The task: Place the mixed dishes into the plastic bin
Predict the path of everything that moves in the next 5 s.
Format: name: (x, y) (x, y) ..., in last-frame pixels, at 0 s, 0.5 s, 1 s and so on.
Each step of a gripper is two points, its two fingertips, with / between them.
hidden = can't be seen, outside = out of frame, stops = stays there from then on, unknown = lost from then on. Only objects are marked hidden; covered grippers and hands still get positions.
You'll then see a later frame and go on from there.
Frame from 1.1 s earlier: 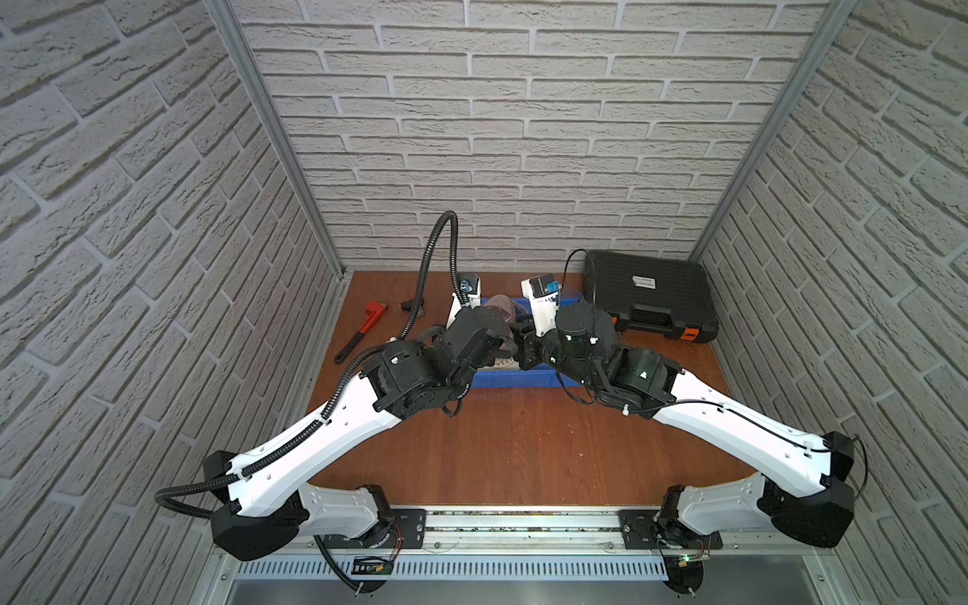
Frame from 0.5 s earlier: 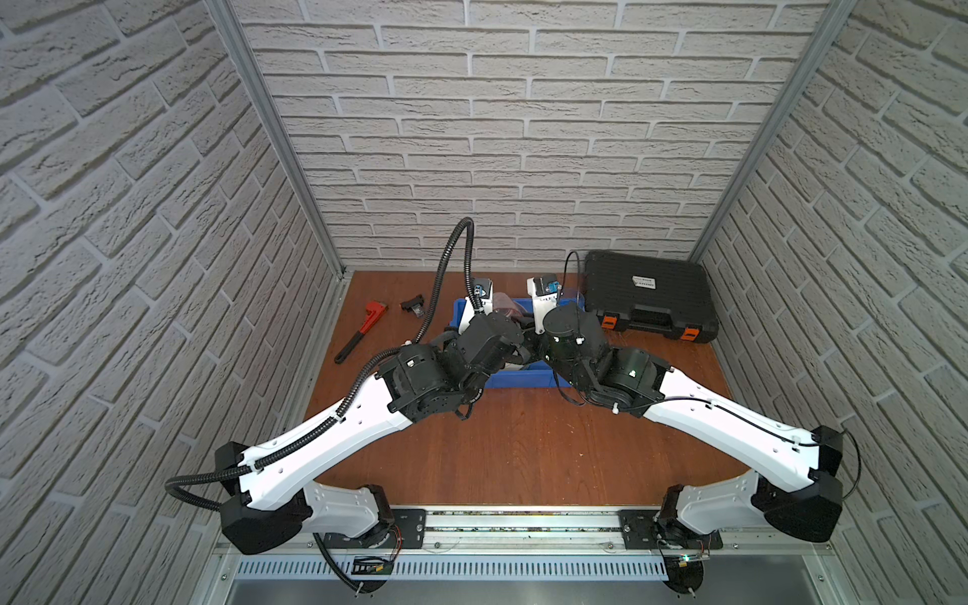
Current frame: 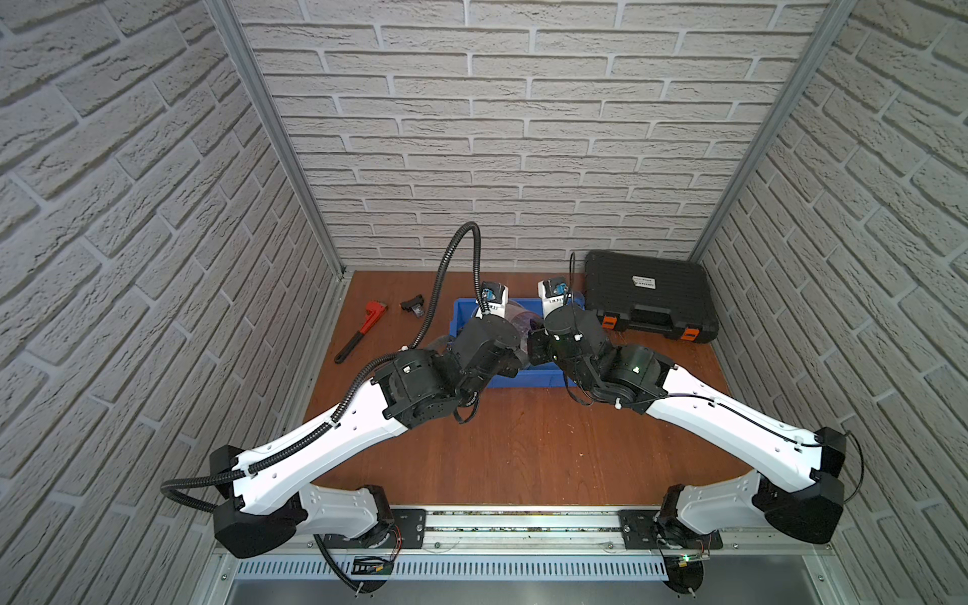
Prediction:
translucent pink cup: (523, 325) (535, 327) (551, 328) (570, 330) (575, 339) (575, 347) stops
robot's left gripper: (502, 329)/(510, 330) (499, 341)/(516, 343) (462, 348)/(496, 349) (423, 361)/(466, 360) (413, 369)/(456, 367) (412, 370)/(454, 367) (412, 370)/(454, 367) (408, 368)/(451, 364) (388, 353)/(429, 344) (364, 354)/(402, 342) (358, 359)/(395, 350)
robot's right gripper: (531, 319)/(533, 319) (538, 325)/(540, 325) (572, 320)/(574, 320) (590, 319)/(592, 318) (592, 327)/(594, 326) (589, 342)/(590, 342) (588, 347)/(592, 346) (585, 350)/(596, 346) (593, 327)/(615, 322) (615, 333)/(648, 331) (621, 346)/(655, 347)

